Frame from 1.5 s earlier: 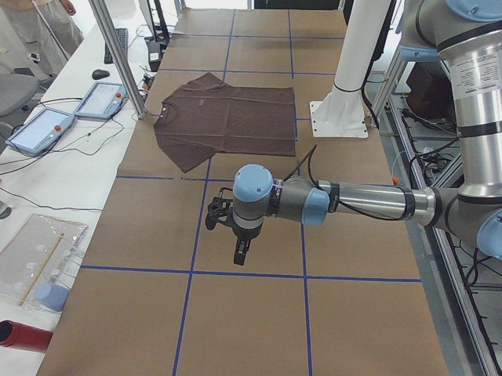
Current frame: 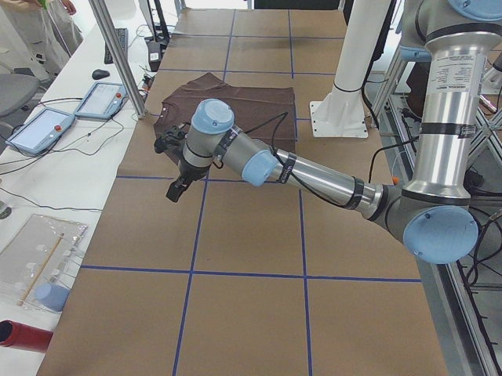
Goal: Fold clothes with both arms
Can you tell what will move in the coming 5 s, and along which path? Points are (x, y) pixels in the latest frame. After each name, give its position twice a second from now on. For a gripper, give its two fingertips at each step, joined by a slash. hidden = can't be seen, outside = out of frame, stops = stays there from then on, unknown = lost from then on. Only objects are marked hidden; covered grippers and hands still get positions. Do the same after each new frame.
robot's right gripper: (244, 2)/outside (224, 13)/(222, 8) (208, 43)/(208, 38) (206, 68)/(207, 64) (208, 75)/(209, 71) (208, 77)/(209, 72) (208, 76)/(209, 73) (206, 76)/(206, 76) (199, 77)/(199, 77) (198, 85)/(198, 85) (199, 89)/(199, 89)

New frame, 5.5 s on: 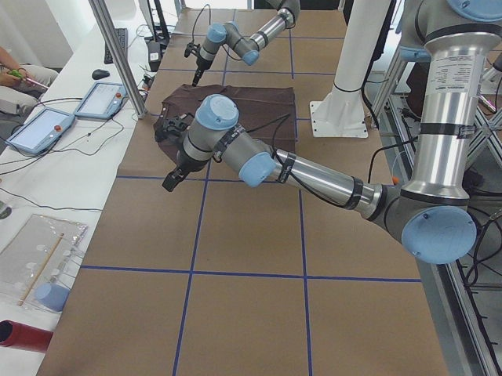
robot's left gripper: (169, 188)/(189, 170) (176, 164)/(194, 147) (171, 158)/(185, 142) (173, 161)/(178, 146) (175, 172)/(178, 161) (180, 174)/(182, 165) (183, 173)/(185, 164) stops
robot's right gripper: (194, 86)/(197, 79) (191, 54)/(192, 46) (200, 26)/(199, 19) (211, 16)/(208, 10) stops

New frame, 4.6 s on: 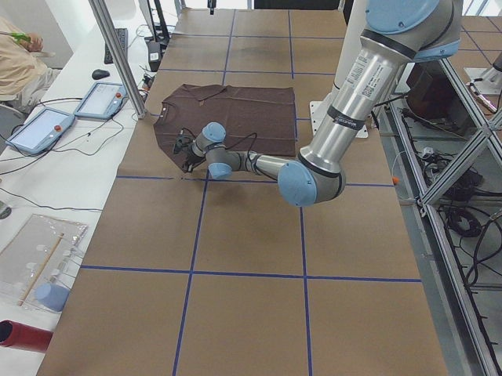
robot's left gripper: (184, 167)/(184, 167) (183, 171)/(185, 164) (183, 173)/(186, 166) (183, 173)/(185, 166) (184, 168)/(185, 166) (182, 152)/(182, 152) (189, 132)/(189, 132) (191, 132)/(193, 125) (204, 121)/(209, 106) (226, 118)/(232, 102) (259, 128)/(263, 111)
robot's right gripper: (212, 16)/(209, 10) (211, 16)/(209, 9) (212, 16)/(209, 10) (212, 16)/(209, 10) (212, 16)/(209, 10) (212, 16)/(210, 10) (212, 16)/(210, 10) (211, 18)/(209, 12) (216, 30)/(217, 24) (240, 48)/(243, 42) (268, 60)/(271, 54)

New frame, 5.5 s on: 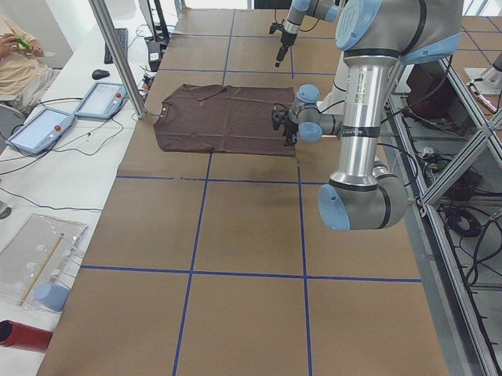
robot's left gripper: (285, 146)/(284, 135) (291, 151)/(289, 142) (292, 154)/(290, 145) (292, 155)/(290, 147) (292, 156)/(290, 149) (291, 156)/(290, 149) (291, 156)/(290, 150) (291, 152)/(291, 151) (290, 147)/(290, 147) (290, 143)/(290, 142) (290, 141)/(290, 141)
robot's right gripper: (276, 67)/(280, 61) (277, 68)/(281, 62) (277, 68)/(281, 62) (277, 68)/(281, 62) (277, 68)/(281, 62) (277, 68)/(281, 62) (277, 67)/(281, 62) (277, 68)/(281, 62) (280, 73)/(284, 69) (285, 83)/(289, 79) (288, 89)/(292, 83)

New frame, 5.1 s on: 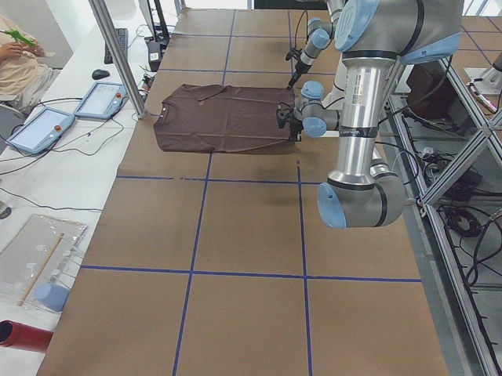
robot's left gripper: (290, 141)/(290, 140) (290, 140)/(290, 140) (290, 139)/(290, 139) (290, 138)/(290, 138) (295, 127)/(295, 127) (306, 97)/(306, 97) (273, 98)/(273, 98) (231, 115)/(231, 115) (209, 131)/(209, 131) (201, 142)/(202, 141) (200, 144)/(200, 144)
robot's right gripper: (288, 89)/(292, 84) (288, 91)/(292, 85) (288, 91)/(291, 87) (289, 89)/(289, 89) (289, 77)/(289, 77) (296, 48)/(296, 48) (278, 43)/(278, 43) (242, 59)/(242, 59) (217, 72)/(218, 72) (213, 78)/(213, 77) (213, 79)/(213, 79)

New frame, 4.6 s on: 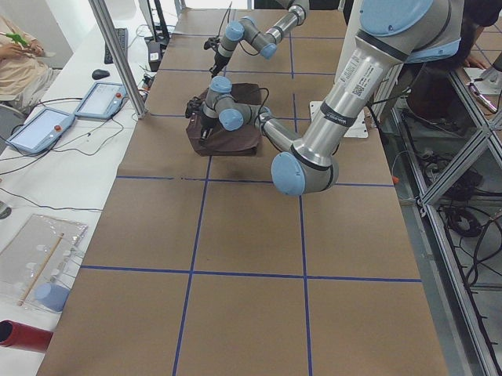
dark brown T-shirt: (224, 121) (224, 121) (224, 121) (224, 121) (224, 121) (224, 121) (221, 126) (218, 132) (207, 139) (196, 144) (195, 145)
robot's left gripper: (201, 142)/(201, 142) (200, 144)/(200, 144) (201, 147)/(205, 139) (227, 154)/(233, 138) (252, 155)/(252, 146) (257, 151)/(257, 144) (257, 149)/(257, 149) (235, 162)/(235, 162) (184, 174)/(184, 174) (152, 174)/(153, 173) (161, 171)/(169, 159)
robot's right gripper: (213, 78)/(213, 78) (213, 79)/(213, 79) (210, 79)/(215, 74) (211, 75)/(217, 66) (211, 74)/(217, 66) (211, 74)/(217, 66) (211, 74)/(217, 66) (211, 74)/(217, 66) (211, 74)/(217, 66) (212, 75)/(218, 67) (210, 86)/(217, 79)

